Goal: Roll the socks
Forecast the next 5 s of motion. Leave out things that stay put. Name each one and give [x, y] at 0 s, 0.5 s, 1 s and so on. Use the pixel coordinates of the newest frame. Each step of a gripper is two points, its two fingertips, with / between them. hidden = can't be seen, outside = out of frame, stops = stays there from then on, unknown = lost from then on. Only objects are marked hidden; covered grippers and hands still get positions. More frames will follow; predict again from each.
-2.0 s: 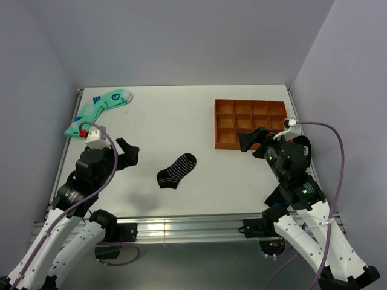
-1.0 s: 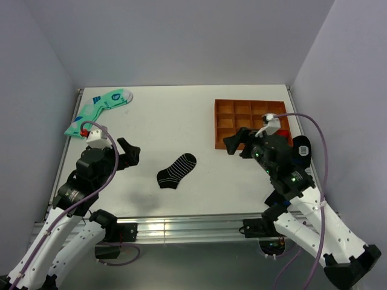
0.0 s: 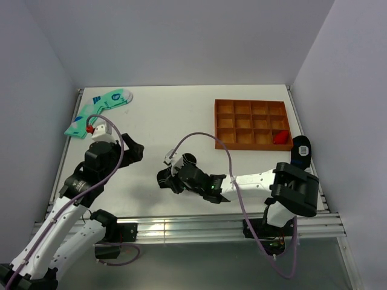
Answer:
robot's left gripper: [124, 152]/[142, 146] [139, 168]/[149, 162] [142, 169]/[151, 162] [132, 160]/[143, 150] [129, 157]/[139, 147] [130, 157]/[140, 147] [131, 157]/[142, 147] stops
robot's right gripper: [165, 181]/[168, 178] [163, 182]/[165, 180] [160, 179]/[161, 177] [159, 183]/[160, 182] [159, 184]/[161, 183] [159, 185]/[161, 183] [160, 186]/[163, 183] [160, 186]/[164, 182] [160, 185]/[164, 181] [160, 187]/[164, 182] [157, 187]/[160, 183]

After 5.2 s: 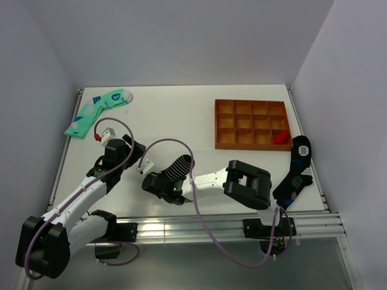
black striped socks: [175, 172] [175, 173] [177, 172] [178, 171] [180, 171] [182, 172] [182, 177] stops
robot's left gripper: [133, 156]/[144, 147] [134, 155]/[144, 146] [135, 156]/[145, 148] [141, 163]/[146, 159] [154, 162]/[158, 161] [158, 167]/[161, 166] [162, 174]/[167, 173] [163, 181]/[170, 180] [167, 181]/[172, 180] [170, 181]/[170, 181] [169, 182]/[169, 182]
robot's right gripper: [157, 187]/[159, 184] [158, 186]/[159, 186] [164, 186]/[164, 186] [167, 178]/[167, 178] [171, 181]/[171, 181] [172, 183]/[172, 183] [175, 188]/[175, 188] [175, 188]/[175, 188] [174, 186]/[174, 186] [176, 187]/[176, 187] [178, 186]/[178, 186]

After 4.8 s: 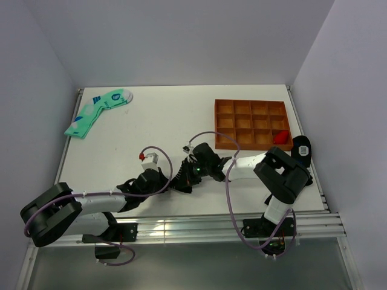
robot's right gripper: [177, 186]/[177, 186] [178, 184]/[178, 184] [177, 178]/[177, 178] [178, 180]/[178, 180] [177, 180]/[177, 180] [177, 180]/[177, 180] [177, 179]/[177, 179] [185, 176]/[188, 175] [178, 181]/[180, 180] [182, 188]/[184, 187] [178, 190]/[180, 188]

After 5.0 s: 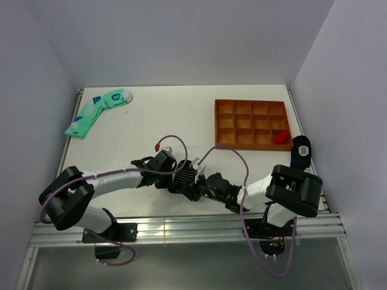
robot's left gripper: [173, 186]/[173, 186] [173, 184]/[173, 184] [174, 184]/[174, 184] [174, 184]/[174, 184] [176, 183]/[176, 183] [178, 184]/[178, 184] [174, 186]/[175, 185] [170, 184]/[175, 182] [164, 180]/[170, 179] [166, 169]/[172, 170] [174, 178]/[180, 179]

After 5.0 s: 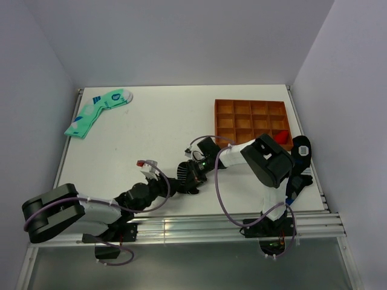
black striped socks: [187, 179] [189, 179] [189, 179] [189, 179] [190, 179] [190, 179] [190, 179] [192, 180] [192, 180] [193, 179] [197, 175]
robot's left gripper: [175, 179]/[181, 180] [178, 181]/[184, 182] [180, 185]/[185, 186] [178, 188]/[182, 188] [181, 188]/[182, 188] [179, 187]/[183, 188] [180, 187]/[185, 189] [182, 188]/[187, 190] [182, 186]/[186, 188] [188, 186]/[188, 186] [192, 181]/[192, 181]
robot's right gripper: [184, 190]/[184, 190] [186, 190]/[186, 190] [186, 190]/[186, 190] [186, 190]/[186, 190] [187, 190]/[187, 190] [187, 190]/[187, 190] [188, 191]/[188, 191] [189, 191]/[189, 191] [189, 192]/[189, 192] [190, 191]/[190, 191] [192, 185]/[196, 184]

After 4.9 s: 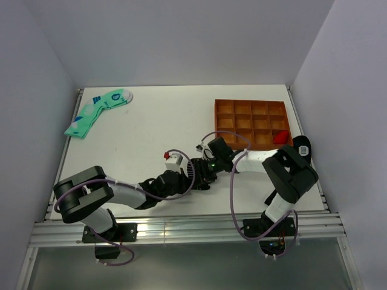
black striped socks: [197, 175] [195, 173] [196, 175] [195, 177] [194, 178] [194, 178] [195, 179] [195, 178] [192, 178] [187, 181] [186, 182]
robot's left gripper: [192, 182]/[192, 182] [193, 182]/[193, 182] [190, 184]/[190, 184] [189, 186]/[189, 186] [187, 186]/[187, 186] [187, 186]/[187, 186] [188, 186]/[188, 186] [188, 186]/[188, 186] [185, 187]/[185, 187] [179, 191]/[180, 191] [170, 189]/[175, 188]
robot's right gripper: [191, 186]/[196, 186] [195, 177]/[199, 176] [200, 179]/[203, 177] [195, 182]/[198, 179] [194, 188]/[197, 185] [194, 190]/[198, 186] [191, 193]/[196, 188] [193, 191]/[196, 187] [190, 188]/[191, 187] [188, 191]/[188, 191] [186, 192]/[187, 192]

